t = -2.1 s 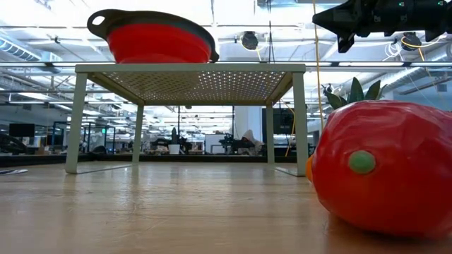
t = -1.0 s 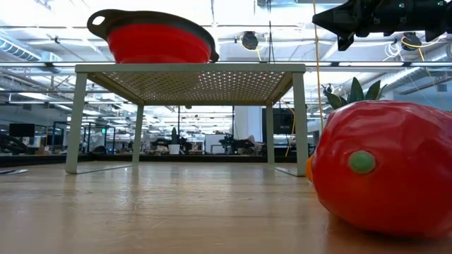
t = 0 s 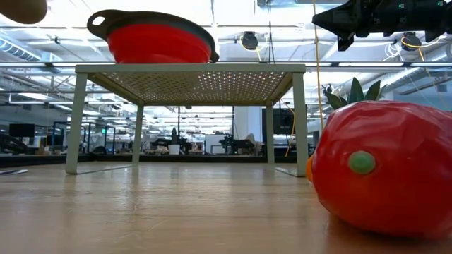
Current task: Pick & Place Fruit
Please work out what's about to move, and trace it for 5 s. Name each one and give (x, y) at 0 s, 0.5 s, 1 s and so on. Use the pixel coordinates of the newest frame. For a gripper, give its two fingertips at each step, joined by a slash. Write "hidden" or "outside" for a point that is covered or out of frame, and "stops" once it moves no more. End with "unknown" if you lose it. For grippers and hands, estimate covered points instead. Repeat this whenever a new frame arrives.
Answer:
brown kiwi-like fruit: (19, 4) (40, 1) (59, 1) (82, 1) (113, 0) (144, 0) hidden hidden hidden hidden hidden
robot's left gripper: outside outside outside (88, 7)/outside (107, 12)/(120, 3) outside (181, 24)/(191, 12) (186, 43)/(194, 33) (165, 51)/(174, 43) (166, 55)/(175, 47) (164, 60)/(178, 49)

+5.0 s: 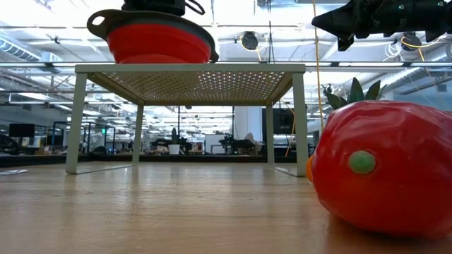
robot's left gripper: (164, 60)/(178, 49) (159, 46)/(176, 27) outside outside outside outside outside outside outside outside outside
robot's right gripper: (314, 21)/(314, 21) (314, 21)/(314, 21) (314, 24)/(314, 24) (322, 16)/(322, 16) (336, 2)/(336, 2) (337, 1)/(337, 1) (330, 8)/(330, 8) (327, 3)/(327, 3) (323, 7)/(323, 7) (323, 4)/(323, 4) outside

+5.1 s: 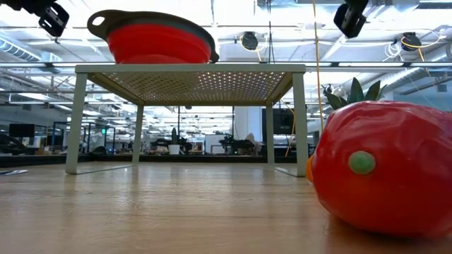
robot's left gripper: outside outside outside outside outside (66, 2)/(65, 1) outside stops
robot's right gripper: outside (328, 1)/(328, 1) (374, 58)/(374, 58) (381, 59)/(381, 60) (389, 61)/(390, 66) (397, 62)/(398, 68) (418, 81)/(417, 83) (450, 113)/(447, 113) (449, 129)/(451, 129) outside outside

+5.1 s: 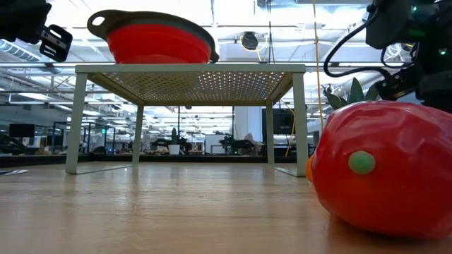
robot's left gripper: outside outside outside outside outside outside (72, 0)/outside (72, 0)/outside (73, 1)/outside (73, 1)/outside outside
robot's right gripper: outside outside outside outside (433, 157)/(436, 158) (357, 62)/(358, 74) outside outside outside outside outside

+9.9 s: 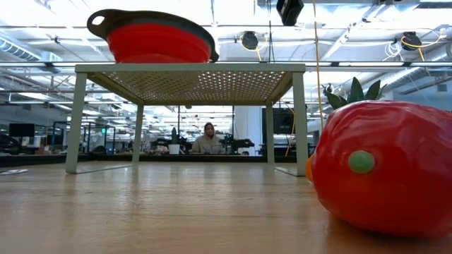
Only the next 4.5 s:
robot's left gripper: outside outside outside outside outside outside outside (181, 24)/(181, 24) (183, 41)/(183, 41) (180, 55)/(180, 55)

